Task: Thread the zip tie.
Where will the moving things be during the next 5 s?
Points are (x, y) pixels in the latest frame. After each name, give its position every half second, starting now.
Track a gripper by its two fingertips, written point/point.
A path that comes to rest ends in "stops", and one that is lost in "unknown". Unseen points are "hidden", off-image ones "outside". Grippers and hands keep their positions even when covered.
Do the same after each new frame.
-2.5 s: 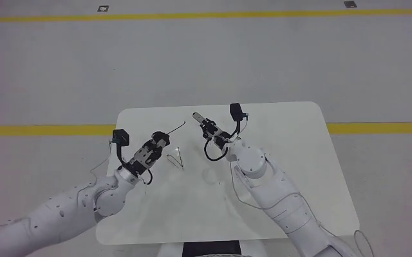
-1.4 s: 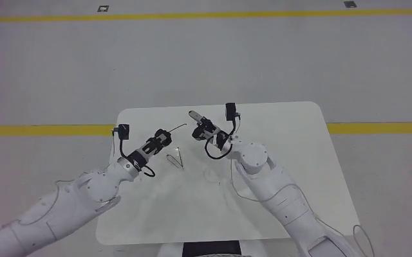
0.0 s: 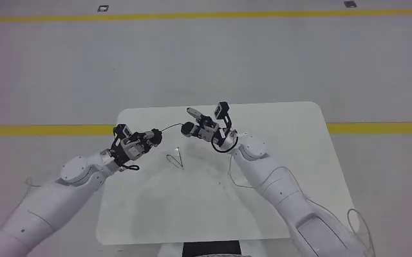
black zip tie: (169, 128) (169, 128) (169, 128) (169, 129) (169, 129) (170, 129) (168, 131) (165, 133) (162, 135) (160, 137) (161, 139)
robot's left gripper: (160, 132)/(160, 132) (160, 133)/(160, 132) (160, 133)/(160, 132) (160, 133)/(160, 132) (163, 137)/(158, 127) (163, 146)/(151, 121) (167, 149)/(152, 122) (168, 150)/(154, 124) (169, 151)/(153, 124) (169, 146)/(161, 130) (167, 139)/(167, 139)
robot's right gripper: (191, 107)/(183, 128) (184, 116)/(181, 123) (182, 120)/(180, 126) (181, 123)/(181, 123) (181, 123)/(181, 124) (177, 123)/(177, 124) (175, 126)/(175, 126) (173, 127)/(173, 128) (168, 129)/(167, 130) (168, 135)/(167, 135) (170, 137)/(170, 137)

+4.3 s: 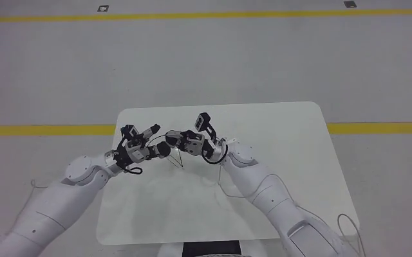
black zip tie: (160, 136) (161, 139) (160, 139) (160, 140) (160, 141) (157, 141) (155, 139) (149, 142) (147, 149) (146, 148) (140, 142)
robot's left gripper: (169, 150)/(155, 126) (167, 139)/(167, 138) (167, 139)/(166, 138) (168, 140)/(166, 137) (167, 139)/(167, 138) (164, 137)/(164, 137) (164, 138)/(164, 138) (156, 137)/(155, 136) (155, 146)/(155, 146) (155, 145)/(155, 145) (148, 140)/(148, 140)
robot's right gripper: (166, 133)/(166, 134) (170, 135)/(170, 136) (170, 137)/(170, 138) (169, 139)/(169, 139) (168, 140)/(168, 140) (178, 126)/(175, 140) (192, 114)/(184, 138) stops

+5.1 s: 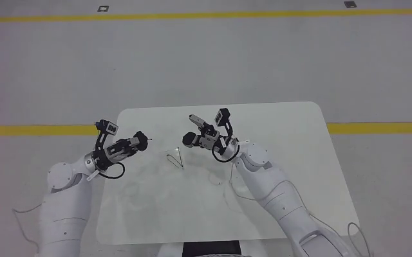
black zip tie: (139, 141) (137, 139) (137, 139) (131, 138) stops
robot's left gripper: (146, 137)/(146, 137) (144, 135)/(144, 135) (144, 135)/(144, 135) (137, 133)/(137, 133) stops
robot's right gripper: (192, 114)/(184, 138) (186, 117)/(185, 140) (170, 142)/(193, 152) (170, 141)/(192, 152) (163, 152)/(193, 152) (154, 157)/(186, 152) (149, 158)/(182, 152) (153, 160)/(184, 154) (158, 160)/(187, 153) (162, 160)/(183, 155) (167, 157)/(182, 153)

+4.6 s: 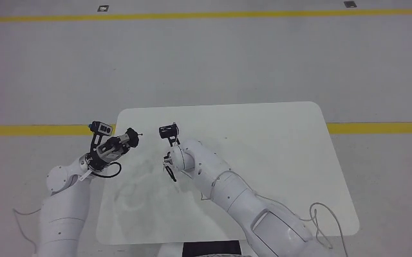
robot's right gripper: (164, 159)/(184, 154) (166, 156)/(180, 152) (177, 155)/(183, 153) (177, 157)/(181, 156) (173, 160)/(184, 156) (179, 158)/(179, 158) (179, 155)/(179, 155) (172, 159)/(184, 155) (171, 163)/(186, 156) (174, 164)/(184, 160) (179, 161)/(181, 160)

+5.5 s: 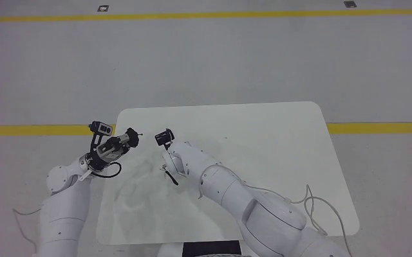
robot's right gripper: (173, 163)/(184, 158) (171, 165)/(182, 159) (174, 165)/(181, 161) (168, 166)/(181, 158) (172, 165)/(179, 161) (177, 162)/(177, 162) (173, 159)/(174, 159) (168, 164)/(183, 156) (172, 164)/(179, 160) (176, 161)/(176, 161) (175, 160)/(175, 160)

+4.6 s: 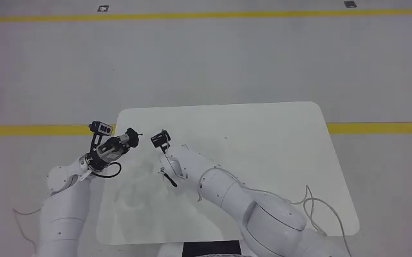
robot's right gripper: (176, 160)/(176, 160) (174, 161)/(175, 160) (168, 166)/(180, 159) (168, 168)/(180, 160) (169, 169)/(180, 162) (175, 165)/(176, 164) (175, 162)/(175, 162) (174, 162)/(174, 162) (170, 159)/(170, 159) (171, 152)/(171, 152) (180, 138)/(180, 138)

